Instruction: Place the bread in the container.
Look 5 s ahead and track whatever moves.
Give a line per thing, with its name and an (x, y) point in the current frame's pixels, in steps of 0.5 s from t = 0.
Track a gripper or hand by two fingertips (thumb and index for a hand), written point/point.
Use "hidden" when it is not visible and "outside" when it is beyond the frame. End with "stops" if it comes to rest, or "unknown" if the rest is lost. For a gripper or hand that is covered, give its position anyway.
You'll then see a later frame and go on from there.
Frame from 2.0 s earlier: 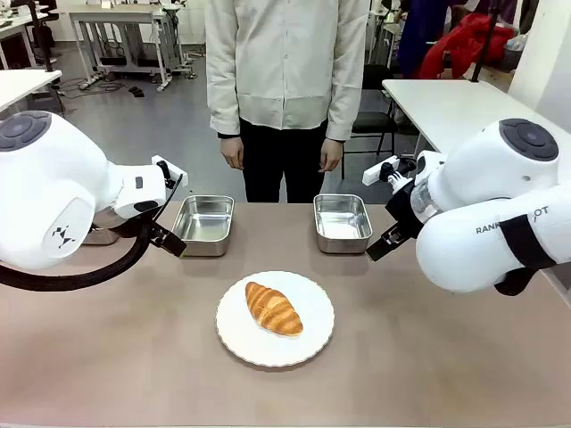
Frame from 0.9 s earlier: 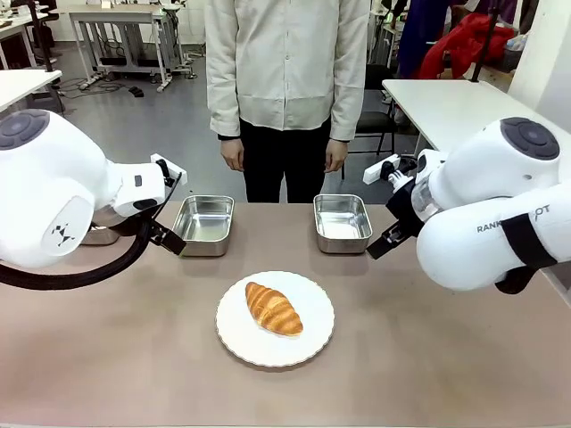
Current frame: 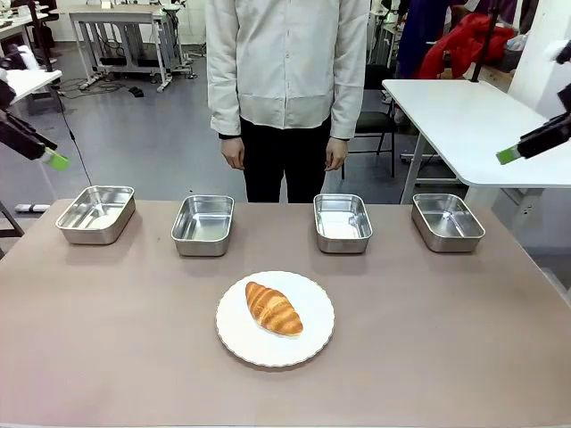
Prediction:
hand on the right: (327, 165)/(327, 170) (330, 162)/(328, 170) (329, 164)/(326, 170) (326, 163)/(325, 170) (328, 164)/(325, 170) (329, 162)/(326, 168) (329, 163)/(326, 169) (329, 163)/(327, 169) (329, 164)/(326, 169) (329, 164)/(327, 172) (331, 171)/(335, 183)
robot's left gripper: (68, 171)/(59, 154) (63, 174)/(56, 155) (52, 167)/(46, 149) (15, 143)/(15, 129) (3, 127)/(4, 115) stops
robot's right gripper: (522, 142)/(499, 156) (525, 143)/(503, 159) (536, 131)/(513, 145) (556, 106)/(532, 119) (562, 99)/(541, 109) stops

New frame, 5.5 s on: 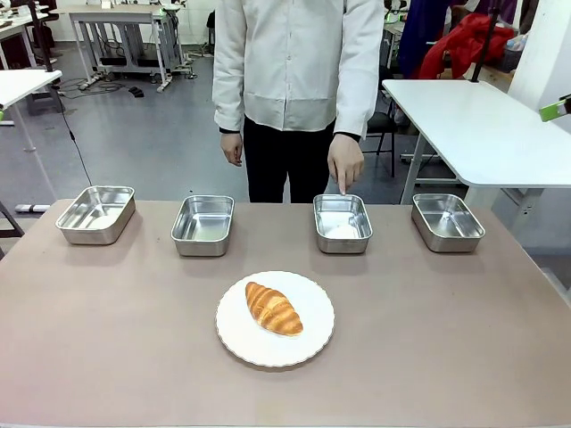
hand on the left: (239, 160)/(240, 166) (256, 162)/(256, 168) (257, 164)/(257, 169) (249, 166)/(249, 170) (227, 169)/(227, 174) (231, 167)/(231, 173) (233, 166)/(233, 172) stops
robot's right gripper: (563, 102)/(542, 112) (563, 102)/(542, 112) (563, 102)/(542, 112) (555, 101)/(533, 110) (458, 102)/(423, 105) (375, 174)/(329, 176) (362, 200)/(318, 202) (339, 222)/(296, 230) (290, 269)/(253, 286) (283, 287)/(249, 309) (287, 303)/(254, 327)

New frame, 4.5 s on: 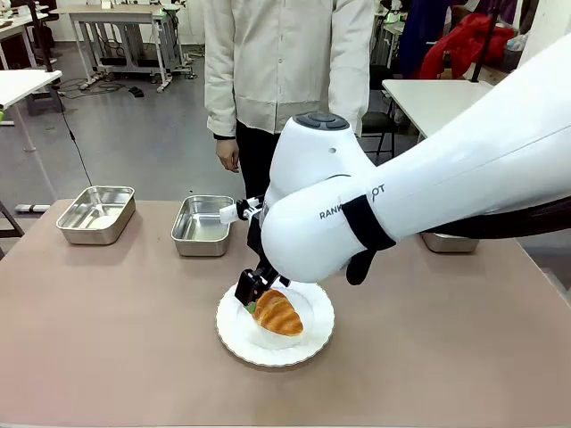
golden croissant: (274, 309) (274, 309) (274, 309) (273, 310) (274, 302) (283, 274) (322, 214) (337, 209) (342, 210) (343, 213) (342, 219)
robot's right gripper: (283, 287)/(249, 309) (287, 303)/(254, 327) (287, 306)/(254, 330) (282, 313)/(262, 328) (282, 312)/(262, 326) (288, 274)/(267, 286) (331, 212)/(307, 217) (345, 210)/(323, 212) (354, 209)/(326, 212) (359, 210)/(325, 212) (360, 210)/(324, 212)

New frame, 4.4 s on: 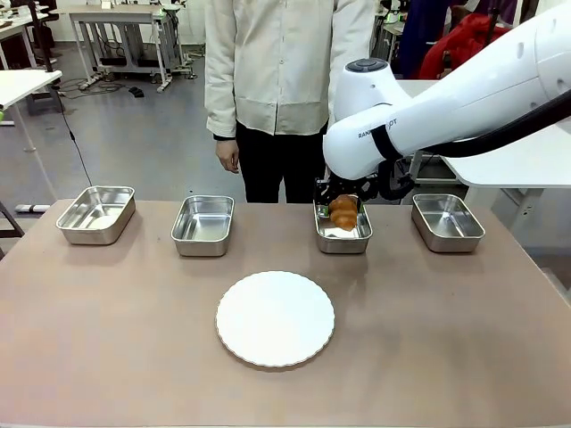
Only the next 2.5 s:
golden croissant: (344, 212) (342, 218) (341, 223) stops
hand on the right: (333, 179)/(344, 194) (333, 179)/(344, 194) (333, 178)/(344, 194) (329, 175)/(337, 188) (324, 170)/(327, 179) (319, 165)/(317, 169)
robot's right gripper: (357, 211)/(326, 213) (360, 209)/(325, 212) (360, 209)/(324, 212) (360, 208)/(324, 211) (384, 195)/(343, 200) (411, 224)/(366, 230)

